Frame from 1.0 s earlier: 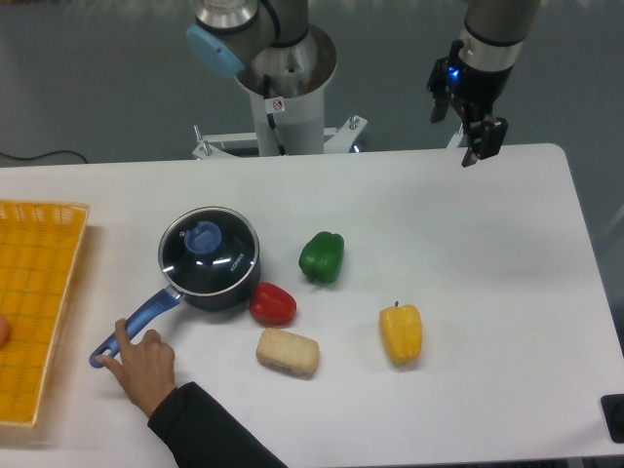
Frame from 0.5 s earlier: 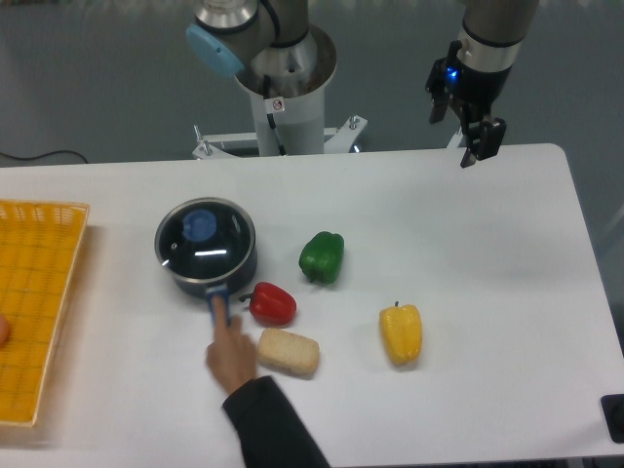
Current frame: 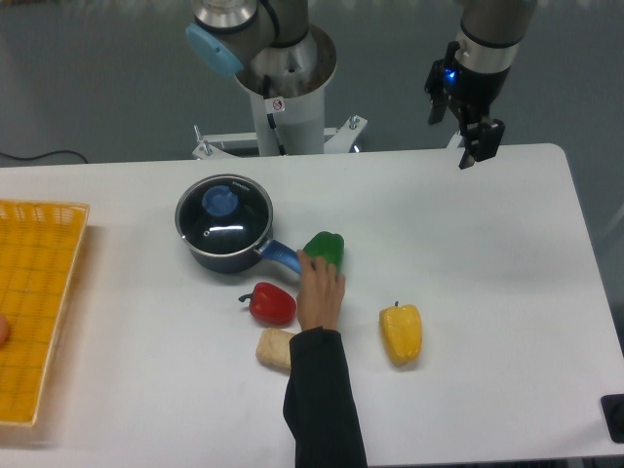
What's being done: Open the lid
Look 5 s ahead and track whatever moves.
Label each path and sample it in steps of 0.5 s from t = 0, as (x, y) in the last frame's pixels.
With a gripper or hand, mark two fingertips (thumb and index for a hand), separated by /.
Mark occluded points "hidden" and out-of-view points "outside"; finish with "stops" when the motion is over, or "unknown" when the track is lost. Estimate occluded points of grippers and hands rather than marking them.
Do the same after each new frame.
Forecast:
green bell pepper: (323, 256) (336, 244) stops
human hand: (301, 278)/(301, 252) (317, 268)/(322, 237) outside outside outside outside outside outside outside outside outside
gripper: (463, 160)/(434, 120) (460, 162)/(431, 121) (418, 182)/(384, 143) (380, 194)/(345, 155) (315, 200)/(275, 165) (271, 215)/(231, 185) (264, 211)/(225, 183) (257, 210)/(219, 182) (254, 211)/(217, 183) (250, 213)/(214, 184) (245, 212)/(215, 188)

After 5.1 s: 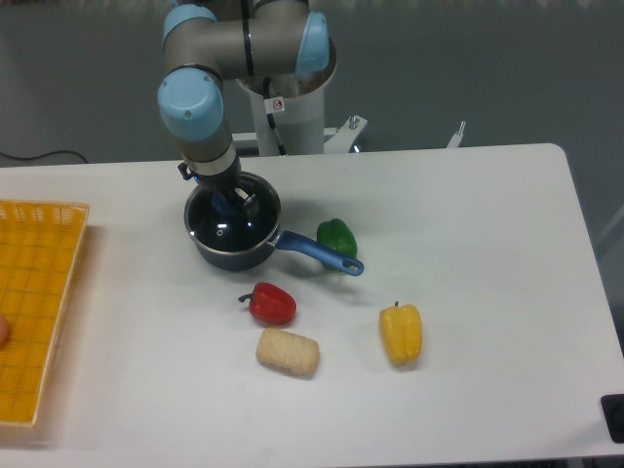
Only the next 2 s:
glass lid with blue knob: (232, 213) (233, 215) (234, 218) (241, 229) (250, 243)
gripper: (244, 211)/(216, 189) (242, 213)/(219, 194) (242, 215)/(219, 197) (251, 227)/(225, 208) (262, 239)/(236, 220)

